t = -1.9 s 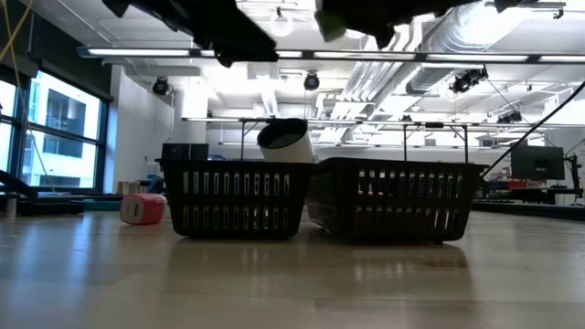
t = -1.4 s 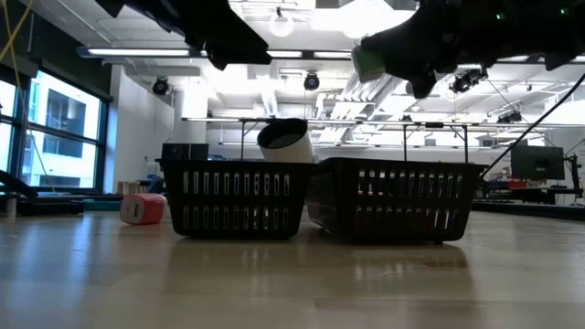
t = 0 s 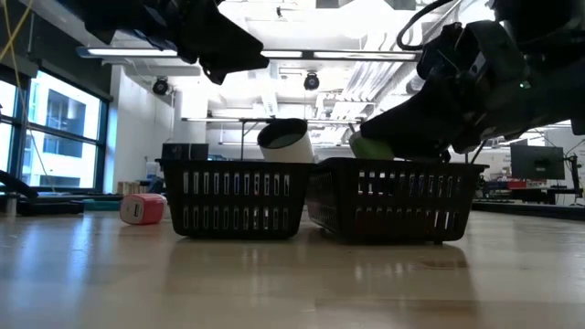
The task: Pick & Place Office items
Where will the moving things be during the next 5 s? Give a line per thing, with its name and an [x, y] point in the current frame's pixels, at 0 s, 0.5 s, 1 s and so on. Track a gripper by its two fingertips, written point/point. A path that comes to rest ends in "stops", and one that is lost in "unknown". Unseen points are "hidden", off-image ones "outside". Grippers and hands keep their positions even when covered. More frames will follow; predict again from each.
small green object: [372, 150] [375, 154] [375, 166] hidden [386, 187] stops
black slotted basket: [394, 200] [394, 200] [389, 189] [390, 176] [370, 200] stops
black slotted basket: [237, 198] [237, 198] [236, 198] [236, 198] [215, 197] stops
robot's left gripper: [267, 62]/[262, 49] [268, 58]/[263, 45] [268, 58]/[263, 44] [268, 57]/[262, 43] [267, 57]/[261, 43] [240, 64]/[236, 52] [218, 83]/[218, 75] [198, 113]/[197, 106] [166, 108]/[169, 107] [136, 143]/[142, 145] [130, 159]/[135, 162]
robot's right gripper: [360, 135]/[359, 145] [363, 139]/[361, 148] [354, 156]/[352, 165] [357, 161]/[354, 176] [357, 94]/[350, 117] [364, 28]/[362, 49] [369, 53]/[376, 63] [372, 69]/[379, 75] [373, 82]/[380, 87] [374, 90]/[377, 95] [376, 94]/[378, 100]

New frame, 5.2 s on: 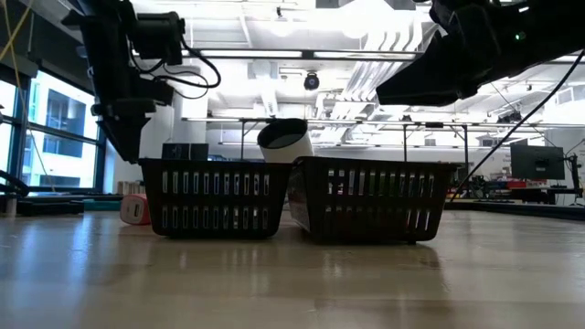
teal box: [104, 206] [104, 206] [104, 206] [104, 206] [104, 206] [112, 203] [118, 201] stops
robot's left gripper: [129, 157]/[135, 161] [122, 157]/[132, 161] [126, 163]/[134, 163] [120, 177]/[128, 177] [111, 194]/[118, 195] [114, 201]/[119, 200] [147, 183]/[149, 180] [134, 159]/[137, 161] [120, 172]/[125, 175] [119, 185]/[124, 187] [115, 191]/[120, 194]

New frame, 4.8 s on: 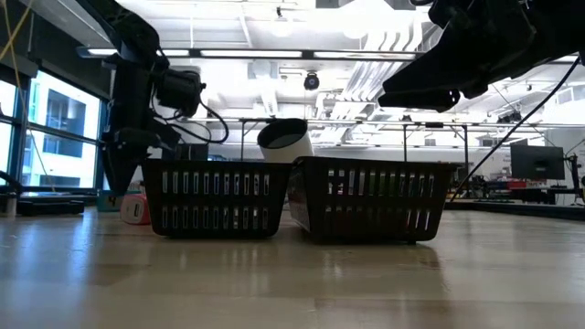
teal box: [119, 201] [119, 201] [119, 201] [150, 159] [181, 117] [216, 70] [249, 35] [266, 31] [276, 28] [281, 24] [282, 23]
robot's left gripper: [114, 189]/[120, 192] [113, 195]/[119, 197] [111, 200]/[116, 203] [106, 209]/[107, 209] [158, 158]/[160, 157] [216, 92]/[215, 90] [265, 53]/[264, 50] [276, 42]/[276, 39] [290, 46]/[290, 42] [291, 40]/[291, 36] [291, 44]/[289, 33]
robot's right gripper: [382, 90]/[378, 102] [382, 90]/[378, 102] [382, 90]/[378, 102] [382, 90]/[378, 102] [377, 72]/[373, 87] [330, 28]/[330, 46] [284, 38]/[288, 60] [283, 13]/[285, 36] [283, 13]/[285, 29] [284, 20]/[284, 22] [284, 19]/[284, 22]

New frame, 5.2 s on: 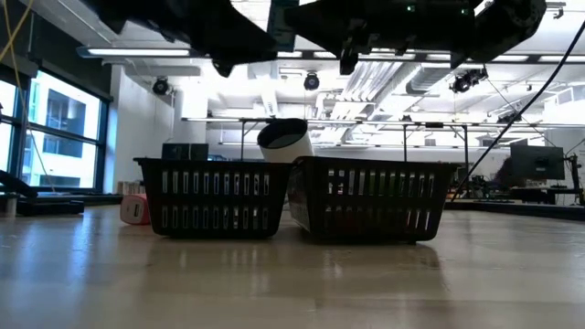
teal box: [282, 23] [286, 53] [290, 79] [292, 83] [292, 83] [291, 82] [291, 83] [281, 81] [262, 75] [244, 78] [226, 86]
robot's left gripper: [277, 55]/[275, 45] [242, 54]/[241, 46] [257, 77]/[257, 66] [272, 74]/[271, 62] [278, 71]/[277, 58] [281, 77]/[280, 65] [287, 79]/[286, 71] [284, 80]/[284, 75] [263, 68]/[262, 64] [233, 76]/[232, 71] [227, 92]/[225, 88]
robot's right gripper: [286, 19]/[286, 22] [290, 53]/[290, 56] [291, 74]/[291, 77] [292, 76]/[292, 79] [291, 73]/[291, 76] [291, 73]/[291, 75] [291, 73]/[291, 75] [291, 69]/[290, 76] [290, 51]/[287, 71] [311, 24]/[309, 46] [345, 30]/[342, 49]

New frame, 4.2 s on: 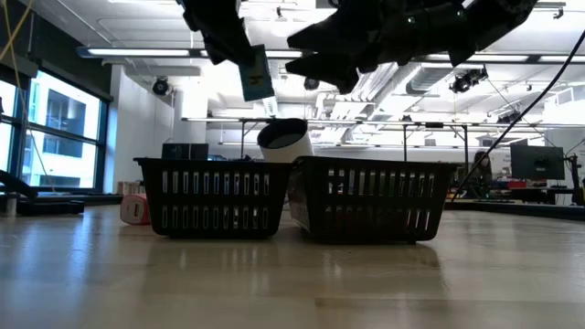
teal box: [255, 73] [237, 81] [219, 90] [201, 98] [206, 123] [203, 137] [207, 155] [203, 163] [200, 163] [200, 162] [205, 176]
robot's left gripper: [252, 69]/[251, 63] [230, 72]/[228, 67] [226, 87]/[224, 83] [201, 91]/[200, 85] [207, 123]/[206, 118] [203, 126]/[202, 121] [209, 148]/[208, 144] [203, 152]/[202, 149] stops
robot's right gripper: [289, 43]/[286, 65] [333, 14]/[328, 37] [347, 32]/[343, 51] [347, 36]/[344, 55] [347, 42]/[344, 61] [344, 51]/[341, 69] [340, 40]/[337, 59] stops

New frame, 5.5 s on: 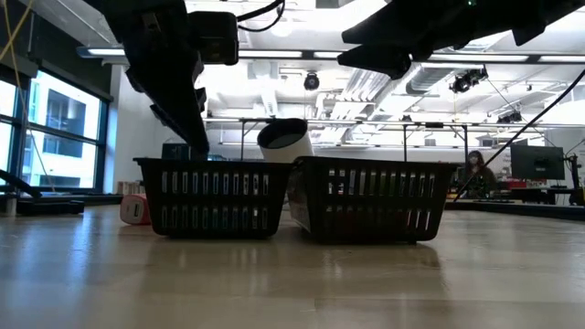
robot's left gripper: [204, 151]/[202, 143] [212, 71]/[207, 61] [162, 108]/[163, 105] [146, 142]/[148, 141] [173, 97]/[176, 98] [149, 83]/[149, 77] [152, 136]/[152, 127] [156, 165]/[157, 156] [146, 186]/[147, 178] [138, 203]/[141, 198] [133, 193]/[137, 191]
robot's right gripper: [341, 40]/[337, 59] [341, 41]/[337, 59] [355, 81]/[355, 90] [362, 99]/[364, 106] [380, 53]/[382, 65] [409, 36]/[409, 54] [411, 51]/[409, 66] [413, 56]/[410, 72] stops

